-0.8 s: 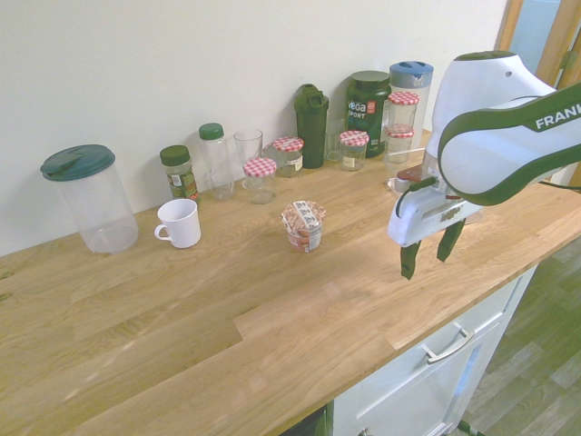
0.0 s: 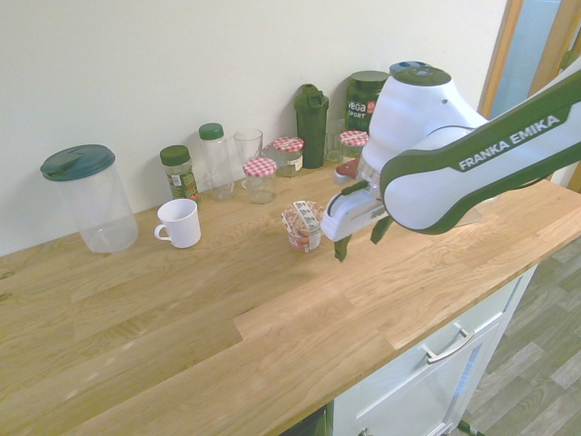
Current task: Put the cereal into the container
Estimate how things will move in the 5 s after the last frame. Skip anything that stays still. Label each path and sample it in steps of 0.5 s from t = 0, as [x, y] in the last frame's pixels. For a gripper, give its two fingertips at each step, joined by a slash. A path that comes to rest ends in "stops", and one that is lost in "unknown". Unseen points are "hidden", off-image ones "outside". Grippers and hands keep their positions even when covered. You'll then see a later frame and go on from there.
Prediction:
small cereal cup: [304, 225] [303, 225] [301, 223] [297, 219] [296, 218] [287, 214] [339, 188] [396, 161] [437, 152] [446, 170] [442, 182]
robot gripper: [340, 260]/[374, 243] [315, 247]/[348, 231] [294, 241]/[327, 227] [283, 237]/[316, 225] [289, 242]/[317, 226] [284, 234]/[305, 219] [333, 207]/[355, 196] [386, 178]/[410, 172] [425, 168]/[450, 165] [435, 186]/[459, 183] [431, 198]/[454, 194]

